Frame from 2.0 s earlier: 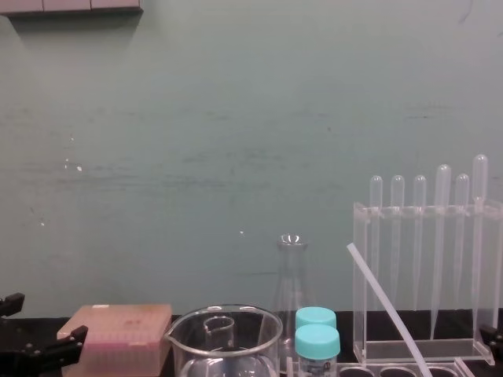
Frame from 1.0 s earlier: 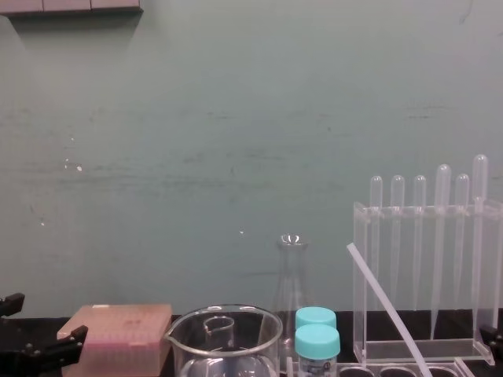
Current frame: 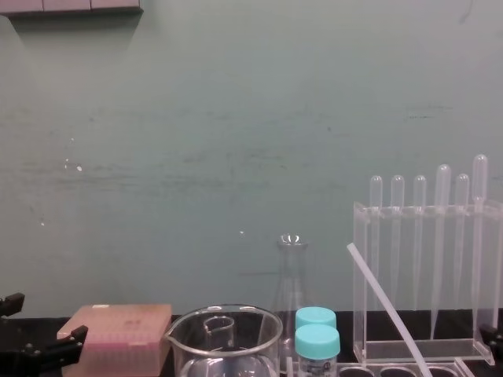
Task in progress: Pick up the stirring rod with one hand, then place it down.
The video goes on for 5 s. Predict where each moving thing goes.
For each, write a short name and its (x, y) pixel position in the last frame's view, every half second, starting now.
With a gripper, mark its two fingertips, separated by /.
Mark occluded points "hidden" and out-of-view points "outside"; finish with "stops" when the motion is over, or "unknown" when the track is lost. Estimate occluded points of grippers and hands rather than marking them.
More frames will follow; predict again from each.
white stirring rod: (409, 341) (409, 341) (409, 341) (409, 341) (409, 341) (409, 341) (409, 341) (412, 339) (416, 334) (416, 238) (442, 192)
right black gripper: (483, 331)/(501, 297) (479, 293)/(501, 254) (436, 234)/(486, 188) (375, 239)/(431, 199) (348, 279)/(395, 249) (348, 292)/(393, 264) (351, 294)/(387, 273) (363, 289)/(378, 279) (372, 282)/(378, 279) (384, 177)/(390, 175) (414, 134)/(421, 131)

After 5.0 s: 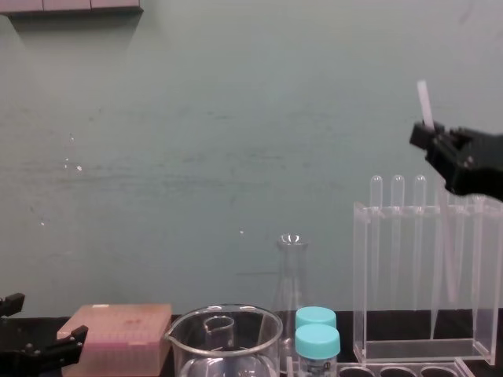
white stirring rod: (442, 192) (447, 212) stops
right black gripper: (414, 134)/(421, 131) (419, 156)/(428, 153) (420, 160)/(429, 156) (420, 159)/(429, 156) stops

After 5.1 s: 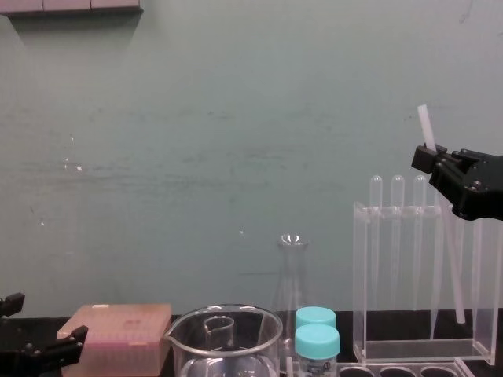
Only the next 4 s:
white stirring rod: (446, 214) (421, 245) (413, 289) (406, 324) (406, 335) (408, 338) stops
right black gripper: (416, 157)/(424, 153) (387, 187)/(395, 183) (374, 231)/(381, 228) (363, 272)/(370, 267) (360, 284)/(367, 278) (352, 288)/(368, 271) (371, 282)/(401, 257) (413, 268)/(456, 242) (446, 257)/(500, 229)

